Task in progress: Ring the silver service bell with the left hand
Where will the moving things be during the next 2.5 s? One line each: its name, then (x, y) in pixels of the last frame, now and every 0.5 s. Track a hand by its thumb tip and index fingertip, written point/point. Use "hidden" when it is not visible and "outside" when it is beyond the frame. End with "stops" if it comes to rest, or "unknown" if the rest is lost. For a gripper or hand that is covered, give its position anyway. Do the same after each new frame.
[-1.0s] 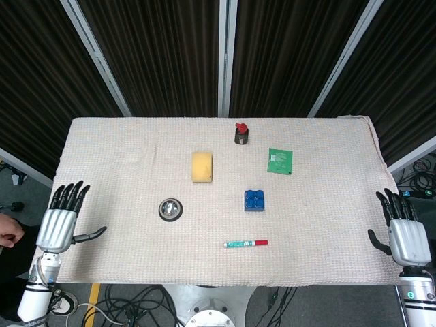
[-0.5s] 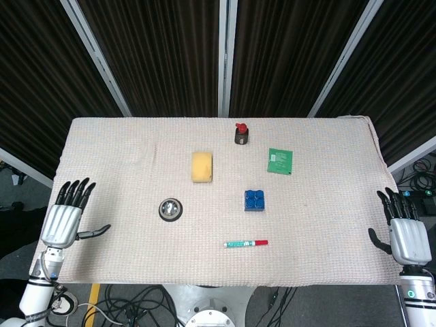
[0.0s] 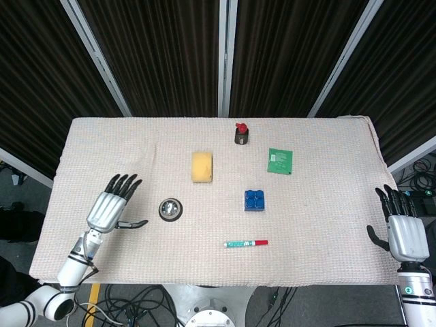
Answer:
left robot hand: (148, 221)/(142, 180) (176, 230)/(177, 189) (186, 232)/(185, 195) (185, 235)/(183, 199) stops

